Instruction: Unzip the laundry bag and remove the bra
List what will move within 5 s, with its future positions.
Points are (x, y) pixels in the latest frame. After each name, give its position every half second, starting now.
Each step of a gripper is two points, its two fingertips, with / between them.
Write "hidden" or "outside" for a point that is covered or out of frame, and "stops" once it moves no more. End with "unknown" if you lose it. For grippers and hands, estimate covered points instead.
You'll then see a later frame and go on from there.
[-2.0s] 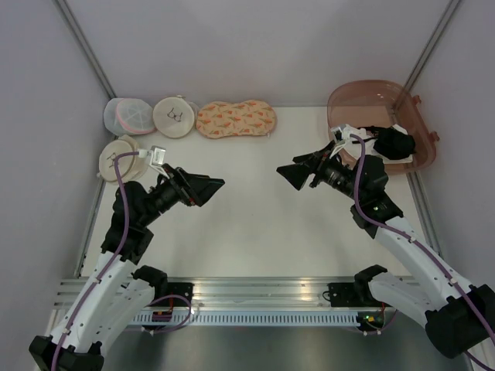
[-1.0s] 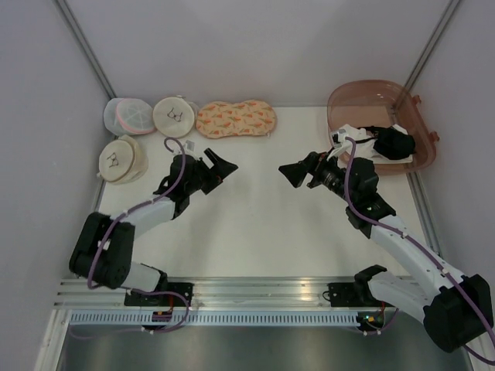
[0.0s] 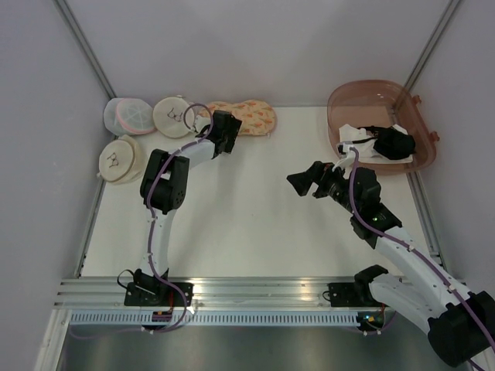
orange patterned laundry bag: (236, 119) (236, 119) (229, 127) (236, 170) (250, 180) (244, 186) (238, 188) (224, 196) (223, 199) (219, 197) (218, 196)
robot's left gripper: (234, 142)/(240, 124) (242, 138)/(246, 124) (235, 140)/(235, 140) (237, 183)/(237, 183) (247, 187)/(247, 187) (242, 203)/(245, 199) (236, 214)/(242, 203) (226, 229)/(233, 217) (227, 219)/(233, 205) (233, 220)/(238, 209) (233, 213)/(233, 213)
robot's right gripper: (288, 176)/(307, 174) (290, 180)/(309, 179) (293, 180)/(310, 181) (281, 191)/(293, 196) (271, 197)/(282, 202) (276, 198)/(276, 198) (269, 200)/(269, 200) (257, 211)/(257, 211) (257, 217)/(257, 217) (252, 215)/(252, 215) (249, 212)/(251, 225)

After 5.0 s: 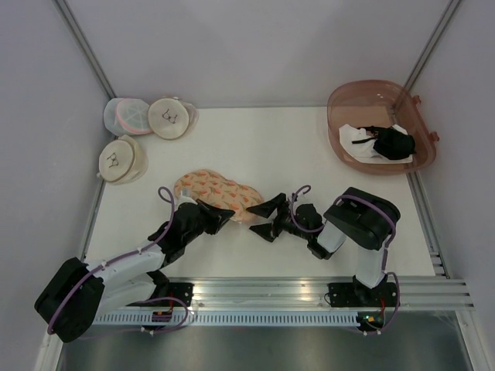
orange patterned laundry bag: (218, 196) (216, 188) (224, 183) (228, 179) (229, 179) (231, 179) (237, 178) (242, 178) (244, 181) (250, 181) (245, 186)
robot's left gripper: (233, 211)/(233, 211) (233, 200)/(233, 200) (235, 194)/(235, 194) (239, 188)/(239, 188) (240, 188)/(240, 188) (240, 190)/(240, 190) (243, 200)/(243, 200) (243, 193)/(243, 193) (241, 199)/(241, 199) (245, 201)/(251, 198) (212, 205)/(227, 200)
robot's right gripper: (247, 210)/(250, 226) (233, 207)/(248, 202) (259, 211)/(271, 205) (249, 214)/(261, 208) (237, 207)/(251, 199) (245, 200)/(245, 200) (256, 212)/(256, 212) (261, 215)/(261, 215) (281, 211)/(281, 211) (289, 201)/(289, 201) (282, 202)/(282, 202)

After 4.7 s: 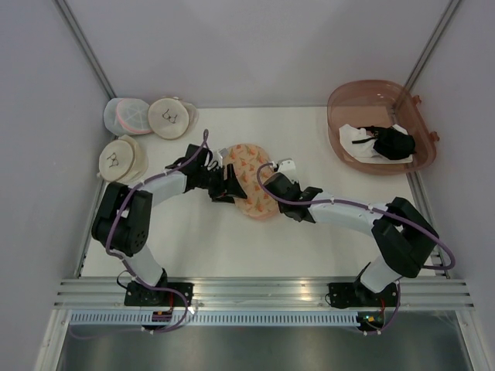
orange patterned laundry bag: (252, 181) (238, 190) (230, 194) (230, 192) (232, 193) (238, 192) (242, 189) (244, 183) (248, 175) (246, 177) (241, 184)
robot's left gripper: (235, 201)/(246, 197) (209, 225)/(224, 216) (213, 234)/(223, 217) (209, 240)/(217, 223) (210, 217)/(211, 214) (210, 208)/(210, 208) (215, 198)/(215, 198) (209, 194)/(209, 194) (214, 166)/(225, 160) (201, 198)/(214, 188) (221, 215)/(230, 200)
robot's right gripper: (289, 200)/(289, 200) (253, 216)/(253, 216) (223, 233)/(223, 233) (223, 228)/(223, 228) (224, 228)/(224, 228) (234, 224)/(234, 224) (259, 213)/(259, 213) (287, 198)/(287, 198) (295, 194)/(295, 194) (273, 208)/(273, 208) (238, 225)/(238, 225)

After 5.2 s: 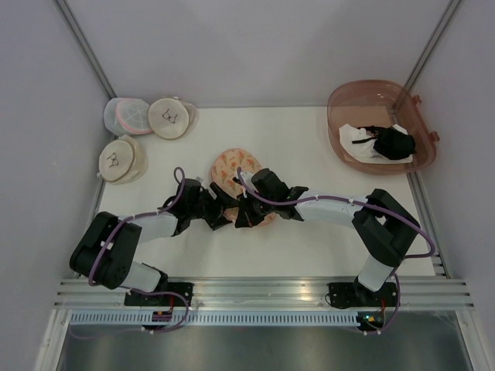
orange patterned laundry bag: (242, 186) (242, 186) (243, 181) (248, 179) (249, 178) (248, 179) (245, 180) (246, 180) (248, 179) (245, 183) (252, 180)
robot's left gripper: (232, 219)/(242, 204) (241, 207)/(241, 207) (237, 201)/(237, 201) (240, 196)/(240, 196) (242, 199)/(242, 199) (230, 208)/(241, 201) (196, 205)/(210, 194) (189, 209)/(203, 197) (188, 209)/(202, 197) (189, 211)/(204, 198) (203, 211)/(216, 200)
robot's right gripper: (236, 225)/(236, 225) (240, 224)/(240, 224) (254, 227)/(254, 227) (276, 213)/(276, 213) (287, 197)/(287, 197) (289, 187)/(303, 183) (249, 206)/(260, 198) (230, 218)/(239, 209) (244, 208)/(246, 207) (241, 202)/(241, 202) (297, 178)/(297, 178)

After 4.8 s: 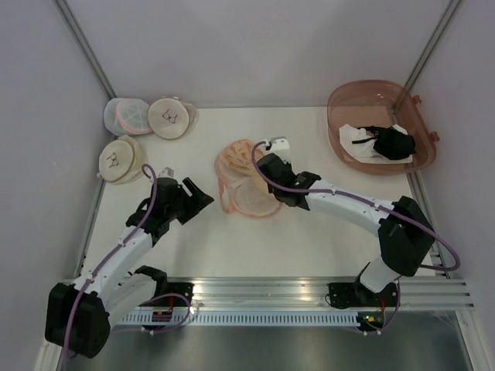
orange patterned laundry bag: (248, 180) (260, 178) (256, 177) (242, 190) (241, 192) (241, 191) (257, 185) (268, 185) stops
beige bra: (247, 170) (257, 171) (251, 170) hidden (244, 197) (244, 195) (247, 193) (248, 192) (246, 192) (241, 192) (267, 162)
robot's left gripper: (198, 210)/(212, 199) (212, 200)/(224, 190) (213, 199)/(226, 189) (209, 195)/(221, 186) (209, 195)/(222, 185) (203, 190)/(216, 180) (202, 191)/(214, 181) (201, 192)/(214, 182) (200, 193)/(213, 183) (199, 197)/(212, 187) (199, 198)/(212, 187)
robot's right gripper: (277, 179)/(277, 179) (304, 184)/(304, 184) (268, 182)/(268, 182) (242, 203)/(242, 203) (241, 209)/(245, 209) (256, 199)/(256, 199) (312, 182)/(312, 182) (294, 182)/(307, 185) (254, 192)/(264, 191) (248, 190)/(248, 190) (265, 160)/(265, 160)

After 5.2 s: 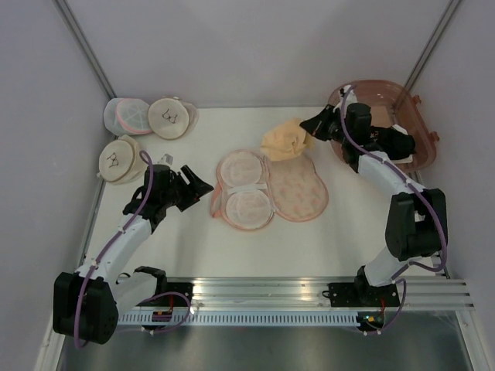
orange patterned laundry bag: (271, 187) (271, 187) (271, 187) (271, 187) (271, 187) (270, 187) (264, 185) (253, 184) (242, 192) stops
beige bra: (287, 140) (330, 131) (358, 129) stops
robot's left gripper: (199, 198)/(212, 188) (199, 198)/(212, 188) (200, 198)/(212, 188) (200, 201)/(213, 190) (198, 199)/(212, 190) (197, 201)/(211, 192) (194, 201)/(208, 192) (178, 195)/(192, 185) (173, 201)/(187, 189) (181, 201)/(195, 190) (187, 190)/(203, 187)
robot's right gripper: (302, 124)/(302, 124) (380, 94)/(380, 94) (368, 110)/(378, 122) (286, 152)/(300, 153) (308, 199)/(315, 202) (321, 208)/(329, 213) (321, 201)/(321, 201) (257, 187)/(257, 187) (222, 244)/(233, 226) (234, 206)/(252, 188) (261, 194)/(282, 184)

